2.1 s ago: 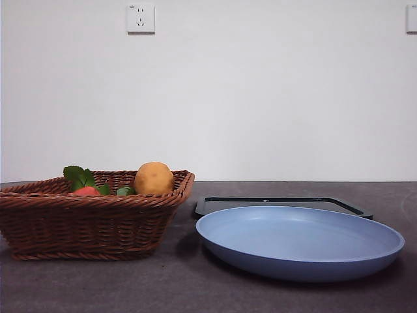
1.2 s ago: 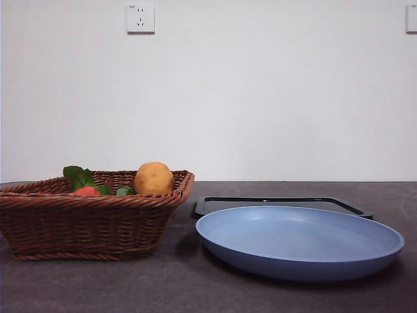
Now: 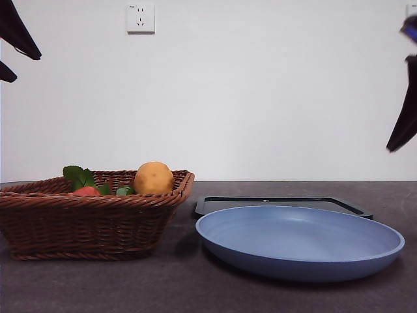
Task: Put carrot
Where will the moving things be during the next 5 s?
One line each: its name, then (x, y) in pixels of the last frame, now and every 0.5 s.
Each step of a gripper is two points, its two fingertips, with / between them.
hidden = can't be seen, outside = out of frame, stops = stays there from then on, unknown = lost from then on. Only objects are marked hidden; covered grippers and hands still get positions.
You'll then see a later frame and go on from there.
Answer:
blue plate: (300, 243) (300, 243) (307, 239) (329, 189) (330, 186) (322, 182) (315, 179) (312, 178) (309, 164) (278, 172) (274, 198)
carrot with green leaves: (77, 197) (77, 197) (77, 197) (77, 197) (78, 196) (163, 90) (248, 78) (302, 148) (322, 144) (289, 161) (283, 190)
left gripper: (14, 80)/(39, 57) (14, 80)/(40, 56) (15, 82)/(42, 59) (41, 135)/(74, 128) (54, 209)/(91, 208) (156, 110)/(172, 97) (229, 93)/(255, 80) (259, 151)/(299, 149) (211, 43)/(251, 18) outside outside
right gripper: (389, 151)/(416, 164) (369, 227)/(404, 244) (386, 242)/(396, 248) (416, 186)/(416, 195) (416, 181)/(416, 190) (407, 178)/(413, 187) (399, 177)/(409, 186) (398, 179)/(407, 186) (390, 157)/(399, 161) (334, 167)/(341, 170) (326, 181)/(338, 185)

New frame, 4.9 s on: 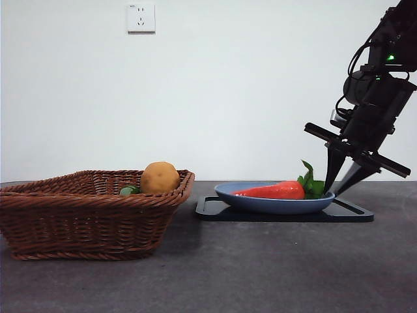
right gripper: (324, 194)/(333, 196) (331, 146)/(351, 154) (350, 51)/(355, 50) (369, 61)/(372, 65) (371, 62)/(375, 66) (371, 61)/(375, 65) (371, 61)/(375, 65) (371, 61)/(375, 65) (371, 61)/(375, 65) (372, 60)/(375, 65) (394, 50)/(397, 55)

